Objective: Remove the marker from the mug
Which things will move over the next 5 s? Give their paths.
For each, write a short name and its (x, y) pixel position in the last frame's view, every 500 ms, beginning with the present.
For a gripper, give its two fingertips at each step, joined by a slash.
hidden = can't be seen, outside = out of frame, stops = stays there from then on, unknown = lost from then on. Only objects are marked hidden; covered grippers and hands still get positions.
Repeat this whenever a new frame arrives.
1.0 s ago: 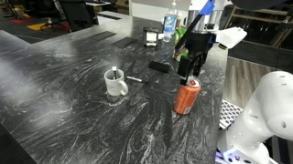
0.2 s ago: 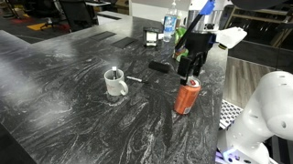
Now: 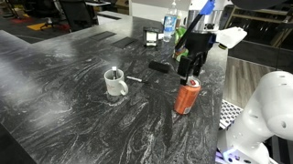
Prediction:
gripper: (194, 75)/(183, 83) (182, 72)/(171, 80) (150, 72)/(134, 80) (142, 69)/(125, 76) (137, 67)/(118, 71) (131, 68)/(111, 71) (127, 67)/(109, 69) (120, 68)/(109, 70) (115, 71)/(105, 72) (112, 71)/(106, 72) (112, 72)/(108, 73)

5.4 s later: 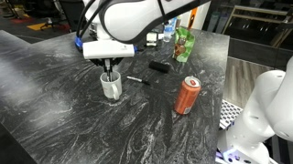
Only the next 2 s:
black and white dry-erase marker: (110, 80) (115, 65) (136, 51) (151, 70) (155, 87)
gripper: (110, 70)/(106, 70) (115, 50)/(110, 50) (139, 36)/(134, 36) (154, 61)/(150, 61) (159, 76)/(155, 75)

